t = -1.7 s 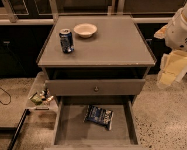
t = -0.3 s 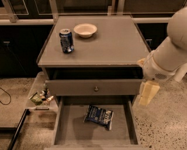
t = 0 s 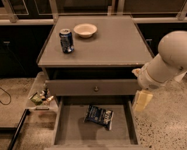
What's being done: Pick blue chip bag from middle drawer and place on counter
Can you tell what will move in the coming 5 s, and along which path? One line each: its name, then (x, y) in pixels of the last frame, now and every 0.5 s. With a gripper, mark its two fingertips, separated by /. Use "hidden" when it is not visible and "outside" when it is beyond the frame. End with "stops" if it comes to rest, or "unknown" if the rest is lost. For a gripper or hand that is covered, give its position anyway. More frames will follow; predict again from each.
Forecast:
robot gripper: (132, 71)/(135, 113) (131, 77)/(133, 116) (127, 84)/(129, 121) (122, 92)/(122, 126) (118, 100)/(116, 131) (118, 101)/(115, 132) (116, 102)/(111, 131) (114, 102)/(108, 130) (110, 101)/(105, 129) (107, 102)/(103, 129) (105, 104)/(100, 127)

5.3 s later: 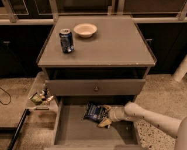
blue chip bag: (97, 115) (97, 113) (97, 113) (98, 112) (101, 113) (105, 111) (109, 108) (109, 107) (107, 99) (108, 85) (112, 65)
robot gripper: (103, 106)/(99, 126) (102, 107)/(98, 121) (102, 108)/(98, 120) (104, 107)/(100, 117) (107, 108)/(104, 118) (112, 105)/(109, 115) (116, 102)/(114, 113) (115, 101)/(113, 112) (113, 91)/(111, 104) (114, 75)/(112, 90) (118, 56)/(117, 71)

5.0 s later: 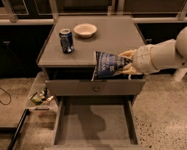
blue chip bag: (112, 65) (112, 61) (113, 51) (115, 49) (117, 47) (117, 44) (114, 41) (114, 40) (115, 41) (114, 42) (113, 43)
robot gripper: (118, 56)/(117, 71) (119, 52)/(117, 68) (121, 43)/(118, 58) (124, 42)/(120, 55) (127, 41)/(122, 52) (127, 39)/(122, 49) (124, 35)/(118, 45) (124, 34)/(118, 44) (124, 34)/(118, 44) (126, 32)/(118, 48) (127, 30)/(117, 52)

